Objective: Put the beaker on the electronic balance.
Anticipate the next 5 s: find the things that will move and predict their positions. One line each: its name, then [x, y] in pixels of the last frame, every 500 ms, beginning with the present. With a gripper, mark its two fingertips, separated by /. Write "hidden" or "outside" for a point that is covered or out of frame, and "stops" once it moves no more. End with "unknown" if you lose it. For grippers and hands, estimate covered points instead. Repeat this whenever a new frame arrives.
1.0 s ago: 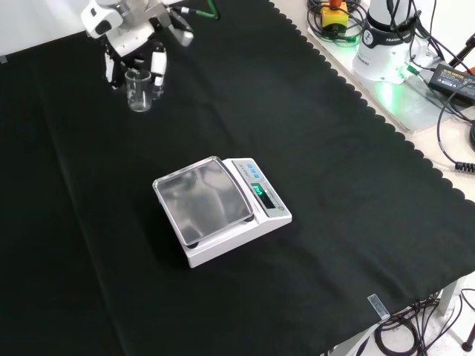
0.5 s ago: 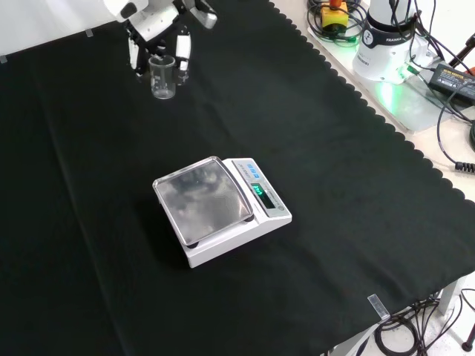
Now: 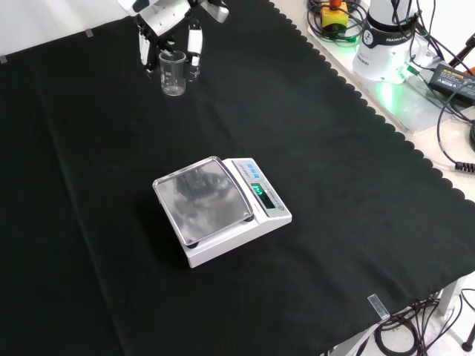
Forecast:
clear glass beaker: [173, 73] [177, 84] [180, 105] [192, 131] [196, 149] [197, 164] [200, 174] [207, 182] [212, 188] [209, 188] [206, 185]
robot gripper: [154, 75]/[191, 75] [160, 88]/[198, 85] [163, 111]/[202, 103] [176, 140]/[214, 128] [180, 158]/[216, 147] [181, 173]/[216, 164] [184, 183]/[218, 174] [190, 191]/[224, 181] [195, 197]/[229, 189] [193, 200]/[228, 192] [190, 196]/[225, 190]

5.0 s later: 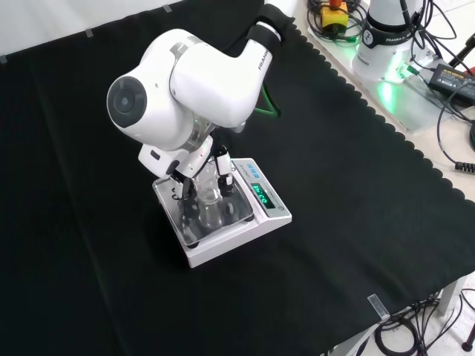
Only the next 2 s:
robot gripper: [190, 196]/[225, 190] [185, 198]/[227, 191] [179, 200]/[230, 192] [173, 197]/[232, 186] [171, 168]/[234, 161]

